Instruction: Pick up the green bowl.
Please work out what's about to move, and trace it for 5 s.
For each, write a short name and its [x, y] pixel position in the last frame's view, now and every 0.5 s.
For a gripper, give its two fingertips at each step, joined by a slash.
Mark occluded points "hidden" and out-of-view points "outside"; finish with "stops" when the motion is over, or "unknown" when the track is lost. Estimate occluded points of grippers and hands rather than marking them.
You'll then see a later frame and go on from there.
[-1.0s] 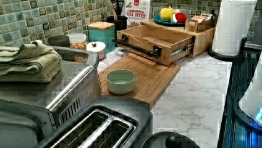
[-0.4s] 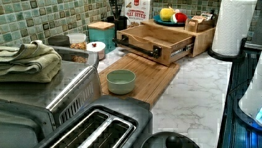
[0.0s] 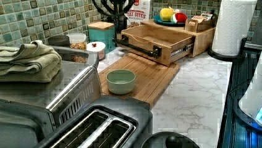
green bowl: [121, 81] [121, 81] [121, 81] [121, 81] [121, 81] [121, 81] [121, 81] [120, 81] [117, 81] [122, 76] [128, 60]
black robot gripper: [116, 33]/[120, 32] [127, 51]/[132, 51] [119, 54]/[139, 51] [116, 58]/[140, 55] [116, 66]/[140, 64] [120, 74]/[143, 72] [124, 82]/[146, 80] [127, 87]/[146, 86] [129, 84]/[132, 85] [135, 78]/[138, 79] [141, 63]/[145, 63]

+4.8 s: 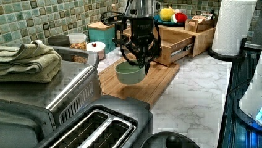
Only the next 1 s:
green bowl: [130, 72] [126, 43] [125, 17]
black robot gripper: [143, 74]/[147, 74] [139, 46]/[142, 47] [137, 21]/[140, 21]

